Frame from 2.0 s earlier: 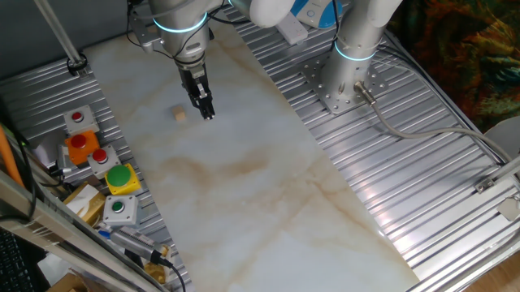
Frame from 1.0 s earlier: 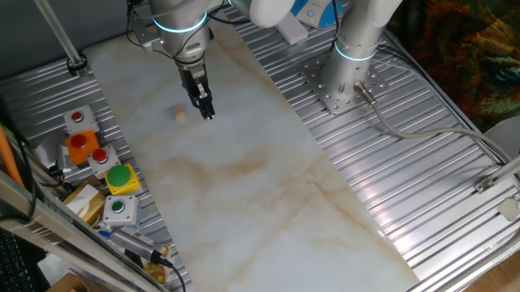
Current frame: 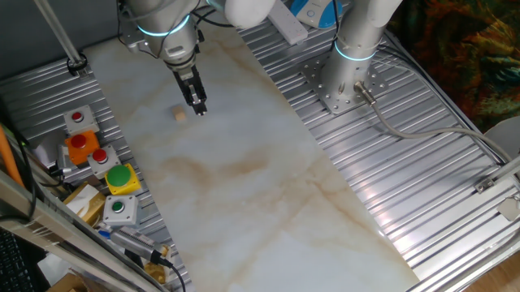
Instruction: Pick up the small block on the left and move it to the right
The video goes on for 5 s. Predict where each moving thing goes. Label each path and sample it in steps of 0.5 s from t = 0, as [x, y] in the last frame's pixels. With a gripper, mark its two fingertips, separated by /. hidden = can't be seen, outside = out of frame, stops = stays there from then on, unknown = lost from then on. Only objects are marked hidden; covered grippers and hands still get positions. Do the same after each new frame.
black two-finger gripper: [201, 114]/[203, 109] [201, 111]/[202, 106] [200, 103]/[202, 98] [199, 103]/[200, 98] [194, 101]/[196, 96] [191, 100]/[193, 96] [187, 100]/[189, 95] stops

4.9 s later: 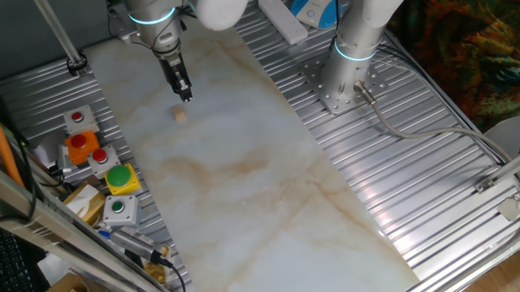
black two-finger gripper: [188, 101]/[189, 96] [184, 102]/[186, 97] [185, 104]/[186, 99] [181, 112]/[183, 106] [180, 116]/[181, 110] [180, 118]/[180, 110] [179, 121]/[179, 109] [178, 120]/[178, 110] [178, 119]/[180, 111] [178, 118]/[180, 111] [181, 114]/[184, 106]

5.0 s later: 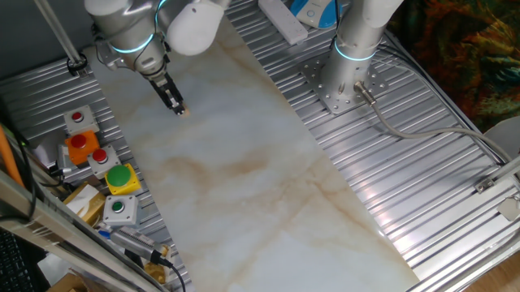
small wooden block: [184, 109] [185, 118] [192, 140] [200, 161] [206, 178] [210, 189] [211, 193] stops
black two-finger gripper: [181, 114]/[184, 106] [183, 122]/[185, 114] [189, 145]/[192, 137] [197, 167]/[199, 158] [203, 184]/[205, 174] [206, 195]/[209, 185] [208, 200]/[211, 189] stops

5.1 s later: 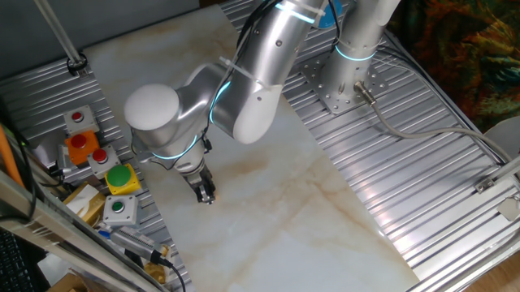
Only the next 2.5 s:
black two-finger gripper: [210, 203]/[212, 191] [210, 200]/[213, 189] [212, 204]/[212, 187] [212, 194]/[212, 178] [213, 184]/[213, 169] [213, 178]/[213, 164]

